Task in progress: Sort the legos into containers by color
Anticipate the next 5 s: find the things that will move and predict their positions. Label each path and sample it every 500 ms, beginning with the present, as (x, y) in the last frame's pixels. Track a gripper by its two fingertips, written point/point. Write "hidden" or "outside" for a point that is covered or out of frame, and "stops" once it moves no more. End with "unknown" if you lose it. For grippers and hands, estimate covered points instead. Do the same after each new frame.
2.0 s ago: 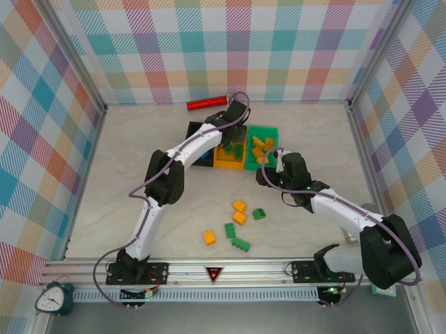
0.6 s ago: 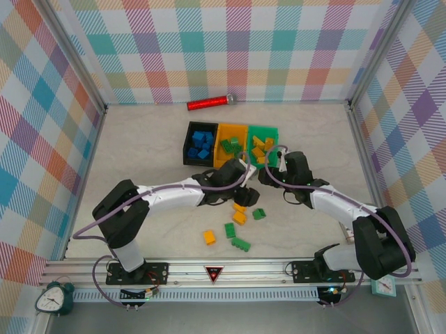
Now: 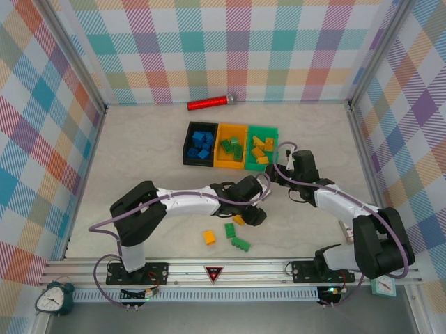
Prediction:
robot's left gripper: (252, 207)/(261, 217) (254, 211)/(263, 221) (254, 213)/(259, 218) (252, 198)/(257, 203) (233, 164)/(239, 166) (223, 142)/(235, 143) (213, 158)/(228, 160) (221, 180)/(234, 184) (226, 199)/(238, 205) (226, 203)/(236, 208) (228, 203)/(235, 206)

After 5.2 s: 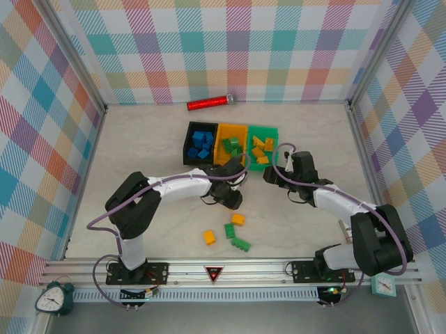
yellow lego brick: (231, 203) hidden hidden (259, 139) stops
robot's left gripper: (230, 201)/(236, 204) (242, 173)/(248, 176) (254, 143)/(260, 144) (249, 148)/(261, 151) (236, 171)/(248, 176) (232, 206)/(243, 213) (229, 211)/(244, 221) (232, 217)/(246, 222) (237, 213)/(246, 217) (246, 189)/(255, 193) (245, 155)/(254, 158)
robot's right gripper: (266, 173)/(279, 176) (270, 169)/(283, 172) stops

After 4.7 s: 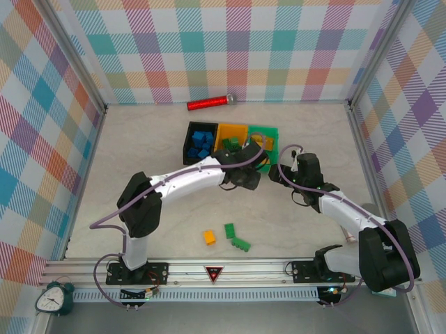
yellow lego brick: (209, 237) (209, 237) (209, 237) (209, 237) (209, 237) (209, 237) (215, 230) (228, 219) hidden hidden hidden
robot's left gripper: (243, 177)/(252, 180) (253, 140)/(261, 143) (252, 135)/(269, 139) (222, 163)/(241, 168) (200, 217)/(220, 222) (200, 234)/(218, 237) (206, 232)/(214, 233) (238, 199)/(245, 201) (247, 161)/(254, 161) (252, 142)/(269, 145) (231, 151)/(249, 155)
robot's right gripper: (272, 169)/(286, 173) (272, 170)/(286, 173) (272, 169)/(286, 173) (272, 169)/(285, 173) (269, 173)/(282, 177) (269, 172)/(282, 177) (269, 172)/(282, 176) (269, 172)/(283, 176) (273, 170)/(286, 174) (271, 171)/(284, 175) (263, 174)/(276, 177)

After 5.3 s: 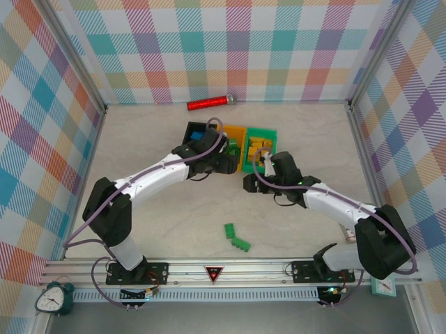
green lego brick: (229, 230) hidden hidden hidden hidden hidden (228, 146) stops
robot's left gripper: (214, 161)/(232, 163) (195, 171)/(213, 171) (184, 182)/(202, 181) (175, 183)/(193, 181) (171, 198)/(188, 195) (186, 207)/(200, 205) (195, 213)/(211, 214) (209, 219)/(224, 225) (233, 235)/(246, 249) (235, 239)/(246, 254) (238, 240)/(240, 243)
robot's right gripper: (244, 183)/(258, 183) (227, 217)/(241, 212) (223, 235)/(236, 227) (226, 231)/(233, 227) (219, 188)/(227, 186) (216, 140)/(225, 140) (219, 150)/(232, 149) (237, 165)/(251, 163) (257, 176)/(272, 176) stops

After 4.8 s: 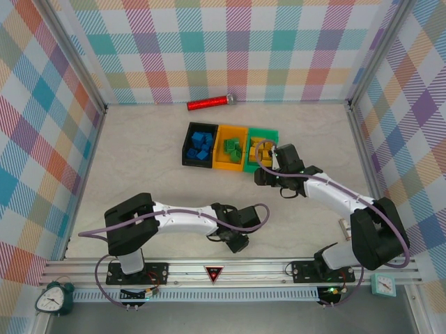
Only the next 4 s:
robot's left gripper: (237, 240)/(241, 245) (237, 234)/(240, 237) (226, 190)/(231, 193) (212, 147)/(217, 148) (219, 138)/(232, 139) (185, 151)/(209, 151) (132, 173)/(155, 163) (128, 174)/(151, 167) (140, 166)/(163, 163)
robot's right gripper: (257, 177)/(272, 177) (257, 177)/(272, 177) (259, 184)/(274, 184) (262, 185)/(276, 186) (264, 186)/(278, 186) (278, 171)/(296, 172) (308, 162)/(330, 167) (298, 161)/(319, 162) (294, 161)/(316, 161)

